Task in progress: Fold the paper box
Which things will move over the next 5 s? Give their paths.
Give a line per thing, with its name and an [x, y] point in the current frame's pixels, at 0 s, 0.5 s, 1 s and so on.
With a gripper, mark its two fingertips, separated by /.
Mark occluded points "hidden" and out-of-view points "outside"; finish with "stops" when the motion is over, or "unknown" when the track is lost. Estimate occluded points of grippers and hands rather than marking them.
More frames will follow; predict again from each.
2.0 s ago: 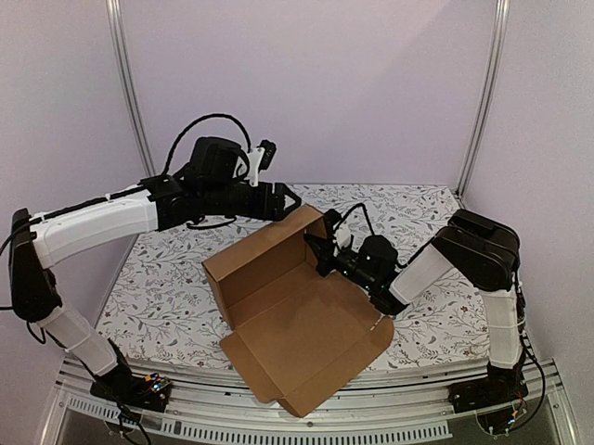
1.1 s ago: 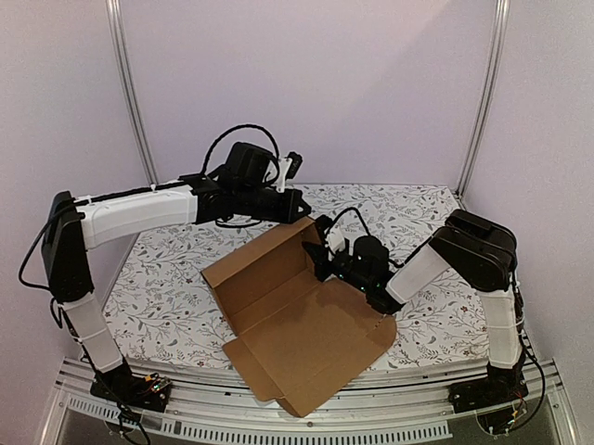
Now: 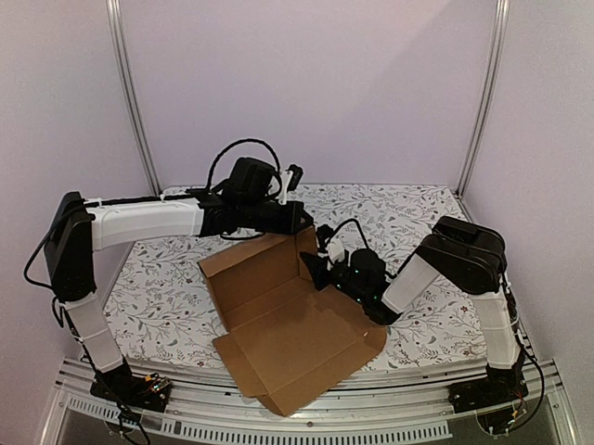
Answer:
robot's left gripper: [310, 222]/[311, 222] [312, 223]/[312, 223] [316, 230]/[317, 230] [315, 230]/[316, 231] [312, 235]/[312, 235] [312, 237]/[313, 237] [312, 240]/[313, 240] [312, 244]/[312, 244] [312, 244]/[312, 244] [311, 245]/[311, 245] [295, 241]/[310, 243]

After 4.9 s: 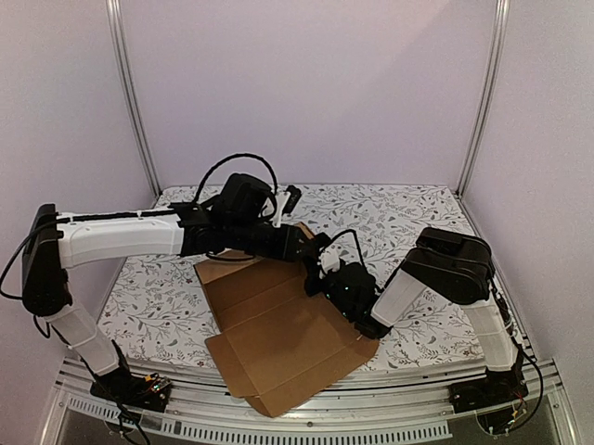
brown cardboard box: [276, 309] [281, 313] stops
robot's left gripper: [298, 244]/[311, 246] [252, 192]/[264, 191] [269, 247]/[272, 246] [294, 253]/[296, 252] [299, 250]/[301, 250] [295, 251]/[299, 249] [271, 243]/[278, 241] [246, 217]/[260, 214] [221, 210]/[241, 205] [190, 200]/[210, 200] [184, 209]/[205, 212]
robot's right gripper: [305, 254]/[305, 253] [305, 257]/[305, 257] [304, 258]/[304, 258] [304, 258]/[304, 258] [304, 258]/[305, 258] [303, 259]/[305, 258] [300, 267]/[314, 259] [306, 270]/[332, 252] [324, 268]/[356, 245] [370, 314]/[400, 296] [385, 343]/[404, 337]

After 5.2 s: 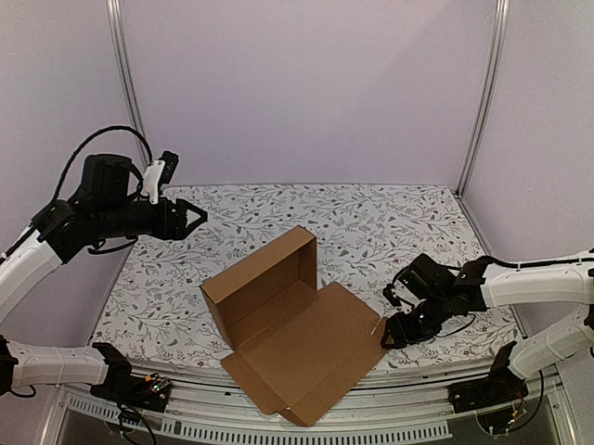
brown cardboard box: [285, 315] [284, 314] [279, 305] [275, 287] [280, 282] [284, 281] [287, 281] [282, 292] [275, 300] [271, 298] [267, 292]
robot's left gripper: [185, 212]/[206, 216] [186, 218]/[208, 222] [188, 219]/[209, 223] [188, 223]/[208, 227] [205, 220]/[225, 224] [213, 230]/[238, 237] [226, 235]/[238, 239] [234, 234]/[245, 238] [243, 232]/[252, 235] [256, 233]/[264, 235] [270, 236]/[277, 238]
robot's right gripper: [383, 345]/[399, 341] [382, 346]/[387, 345] [380, 322]/[381, 322] [381, 286]/[381, 286] [385, 282]/[386, 282] [386, 283]/[387, 283] [387, 280]/[390, 280] [385, 278]/[396, 277] [380, 288]/[391, 287] [355, 270]/[365, 269] [343, 255]/[355, 254]

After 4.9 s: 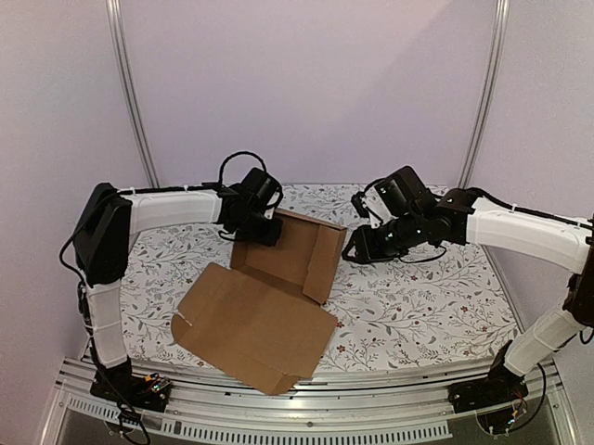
brown cardboard box: [267, 296] [271, 278] [284, 252] [284, 252] [284, 252] [285, 253] [283, 250] [275, 242] [270, 243] stops
robot's left gripper: [266, 236]/[274, 238] [279, 245]/[286, 247] [293, 252]/[299, 254] [296, 203]/[309, 208] [245, 197]/[267, 204] [208, 225]/[232, 230] [199, 225]/[223, 229] [176, 205]/[202, 206] [191, 226]/[216, 228] [202, 238]/[227, 241] [212, 243]/[238, 248]
robot's right gripper: [344, 256]/[355, 255] [347, 251]/[363, 249] [361, 254]/[383, 248] [361, 242]/[385, 237] [329, 224]/[350, 219] [320, 235]/[337, 230] [328, 238]/[332, 237] [346, 249]/[347, 249] [331, 266]/[337, 268] [326, 258]/[349, 265] [342, 220]/[372, 218]

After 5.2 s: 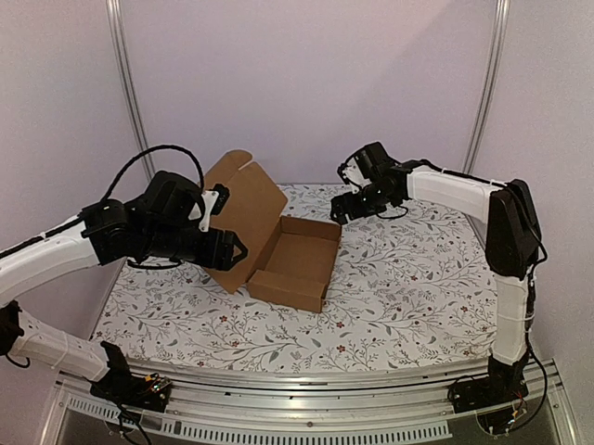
brown cardboard box: [267, 242] [267, 242] [268, 237] [273, 228] [285, 232] [291, 231] [291, 233] [292, 236] [298, 242] [304, 244] [305, 244]
robot's left gripper: [220, 247]/[246, 253] [225, 252]/[250, 258] [224, 252]/[249, 258] [223, 252]/[249, 258] [222, 262]/[250, 265] [230, 271]/[257, 274] [233, 273]/[252, 276] [246, 274]/[248, 274] [247, 273]/[248, 273] [250, 271]/[254, 272] [253, 273]/[254, 274]
robot's right gripper: [331, 217]/[359, 209] [313, 225]/[335, 212] [315, 235]/[326, 228] [332, 244]/[333, 244] [347, 269]/[348, 268] [345, 274]/[346, 274] [345, 276]/[346, 276] [342, 281]/[347, 281] [325, 271]/[351, 269] [331, 278]/[358, 275] [331, 282]/[355, 279]

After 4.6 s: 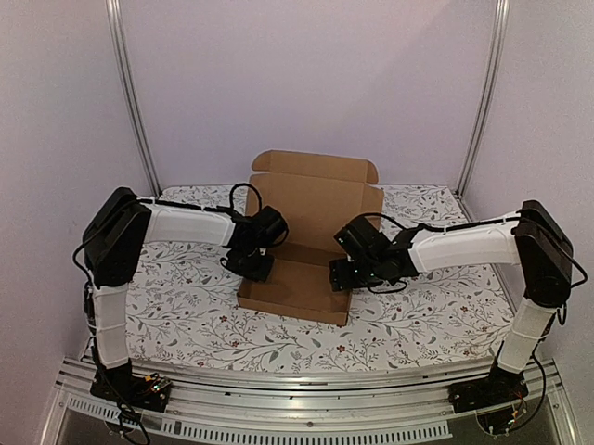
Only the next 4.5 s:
brown cardboard box: [304, 244] [305, 244] [305, 244] [305, 243] [306, 241] [306, 241] [305, 242] [301, 230] [293, 199] [288, 178]
robot's left gripper: [249, 272]/[255, 274] [253, 273]/[254, 274] [249, 272]/[258, 275] [245, 267]/[259, 274] [250, 265]/[251, 265] [250, 265]/[251, 266] [250, 265]/[252, 266] [246, 260]/[247, 260] [243, 243]/[244, 243] [260, 233]/[261, 233]
robot's right gripper: [331, 279]/[357, 276] [331, 282]/[355, 279] [330, 282]/[355, 279] [328, 282]/[353, 279] [328, 282]/[353, 279] [328, 277]/[354, 275] [334, 270]/[362, 267] [381, 251]/[411, 249] [395, 263]/[419, 263] [329, 252]/[338, 253]

